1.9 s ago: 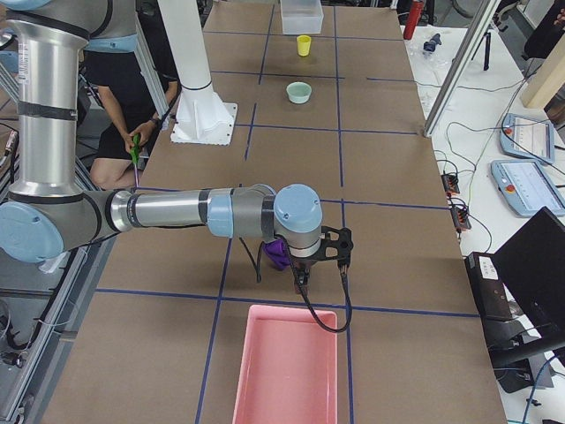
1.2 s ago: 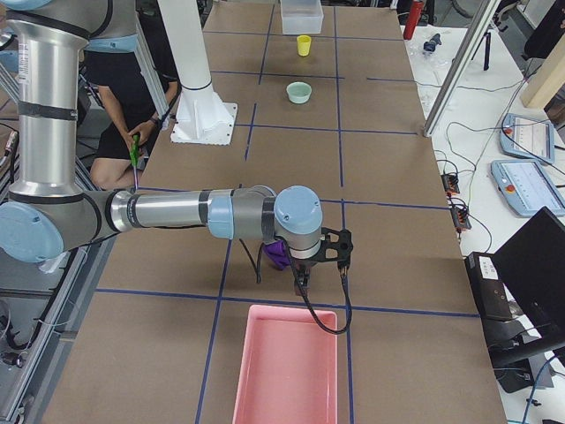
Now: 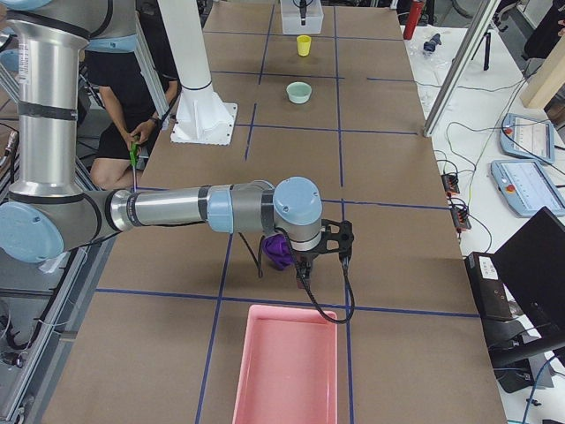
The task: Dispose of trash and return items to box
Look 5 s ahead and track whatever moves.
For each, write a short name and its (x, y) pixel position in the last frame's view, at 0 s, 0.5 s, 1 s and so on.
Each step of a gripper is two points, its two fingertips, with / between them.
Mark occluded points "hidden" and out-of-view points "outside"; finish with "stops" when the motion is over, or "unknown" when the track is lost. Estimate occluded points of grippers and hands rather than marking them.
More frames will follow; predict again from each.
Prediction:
yellow cup: (304, 46) (304, 46) (304, 46) (303, 46) (302, 46) (303, 43) (307, 34) (316, 18) hidden hidden hidden
robot's left gripper: (302, 23)/(302, 29) (300, 32)/(300, 38) (301, 35)/(302, 42) (301, 39)/(301, 46) (300, 43)/(300, 47) (301, 44)/(301, 45) (303, 34)/(303, 34) (314, 17)/(314, 17) outside outside outside
robot's right gripper: (309, 248)/(307, 281) (309, 249)/(307, 281) (309, 249)/(307, 282) (309, 249)/(307, 282) (309, 249)/(307, 282) (310, 246)/(308, 278) (307, 237)/(307, 268) (306, 229)/(306, 258) (297, 227)/(296, 254) (286, 236)/(286, 260) (278, 237)/(279, 261)

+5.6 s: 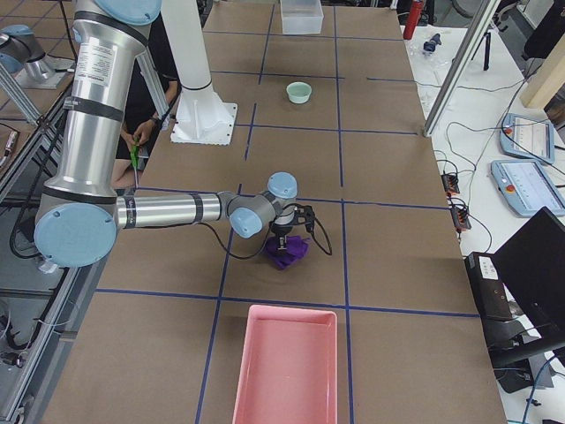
purple cloth: (286, 251) (293, 243) (301, 238) (313, 237) (325, 235) (330, 250) (332, 274) (330, 299) (315, 330) (300, 361) (292, 377)
robot's left gripper: outside outside outside outside/(304, 0) (300, 13)/(300, 13) (302, 12)/(300, 16) (313, 0)/(308, 8) outside/(315, 5) (313, 19)/(313, 23) (311, 33)/(313, 38) (302, 58)/(305, 63)
robot's right gripper: (279, 237)/(281, 255) (286, 243)/(286, 245) (299, 219)/(299, 221) (313, 216)/(314, 218) (324, 220)/(324, 223) (329, 224)/(329, 227) (332, 246)/(333, 248) (327, 291)/(329, 293) (308, 345)/(309, 348) (295, 360)/(297, 368) (296, 329)/(299, 363)

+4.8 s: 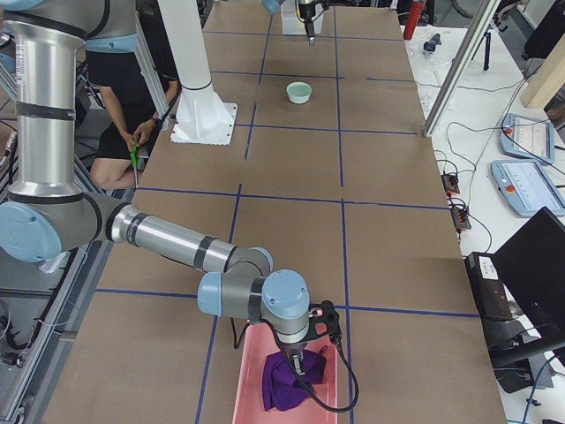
pale green bowl: (298, 92) (298, 92) (298, 92) (300, 89) (306, 80) (311, 71) (318, 58) (326, 36) (330, 18) (327, 7) (325, 1)
robot's left gripper: (308, 45)/(310, 50) (297, 72)/(301, 78) (295, 84)/(300, 91) (295, 85)/(299, 93) (296, 91)/(297, 92) (299, 77)/(300, 77) (315, 56)/(315, 56) (326, 32)/(326, 32) (331, 12)/(331, 13) outside outside
robot's right gripper: (293, 345)/(298, 366) (303, 314)/(303, 350) (314, 285)/(311, 318) (314, 255)/(310, 286) (312, 246)/(307, 275) (312, 246)/(308, 275) (313, 247)/(309, 276) (314, 263)/(313, 294) (315, 258)/(312, 290) (306, 252)/(301, 283) (306, 251)/(301, 283)

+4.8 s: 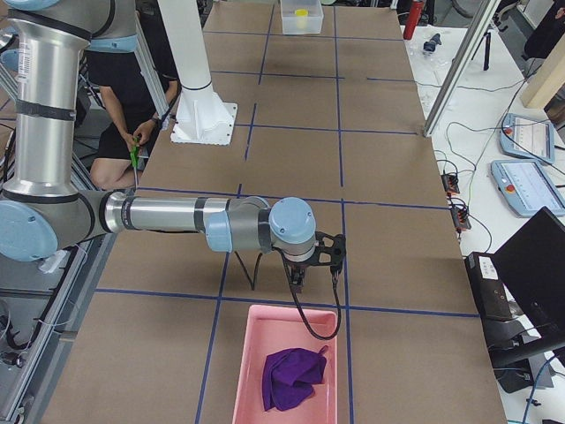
pale green bowl: (325, 1) hidden hidden hidden (298, 12) stops
robot's left gripper: outside outside outside outside outside outside outside outside outside/(320, 1) outside/(314, 1) outside/(314, 0)

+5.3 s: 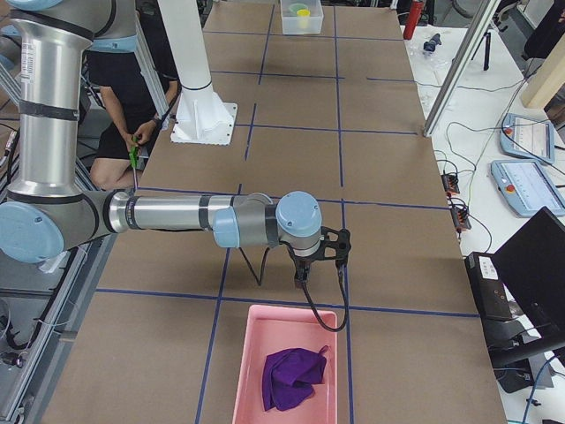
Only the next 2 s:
robot's right gripper: (309, 248)/(305, 280) (309, 248)/(305, 280) (309, 249)/(305, 281) (308, 257)/(305, 288) (307, 260)/(304, 291)

